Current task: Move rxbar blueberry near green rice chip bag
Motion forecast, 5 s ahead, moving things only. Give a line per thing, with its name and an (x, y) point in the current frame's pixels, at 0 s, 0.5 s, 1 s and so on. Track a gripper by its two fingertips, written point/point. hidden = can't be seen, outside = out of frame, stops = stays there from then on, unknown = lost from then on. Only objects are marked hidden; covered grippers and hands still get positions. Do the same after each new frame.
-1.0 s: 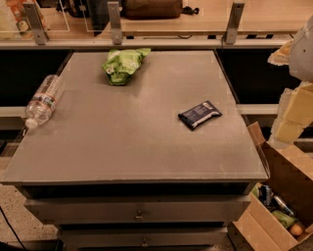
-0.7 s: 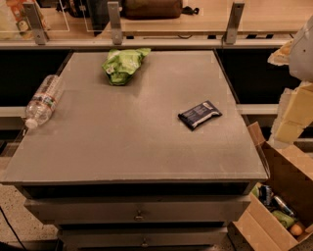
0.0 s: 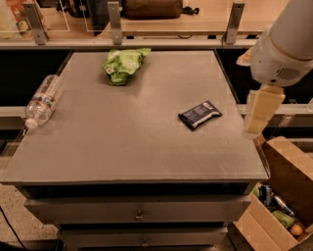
dark blue rxbar: (200, 115) (200, 115) (200, 115) (200, 115) (200, 115) (198, 115) (197, 114) (196, 112) (191, 102) (185, 87) (175, 77)
robot gripper with yellow fingers: (250, 136)/(238, 62) (236, 134)/(215, 69) (229, 133)/(202, 77) (223, 133)/(196, 87) (217, 132)/(199, 99) (212, 123)/(202, 103) (209, 119)/(202, 104) (209, 117)/(202, 102) (203, 107)/(197, 93) (197, 92)/(192, 80) (186, 84)/(183, 73)

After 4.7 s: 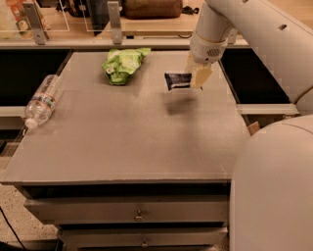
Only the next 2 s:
dark blue rxbar: (183, 81) (171, 75) (161, 73) (154, 75) (148, 80)
robot gripper with yellow fingers: (195, 87)/(190, 76) (182, 82)/(179, 71) (171, 81)/(170, 70) (163, 82)/(162, 72) (156, 86)/(156, 76)

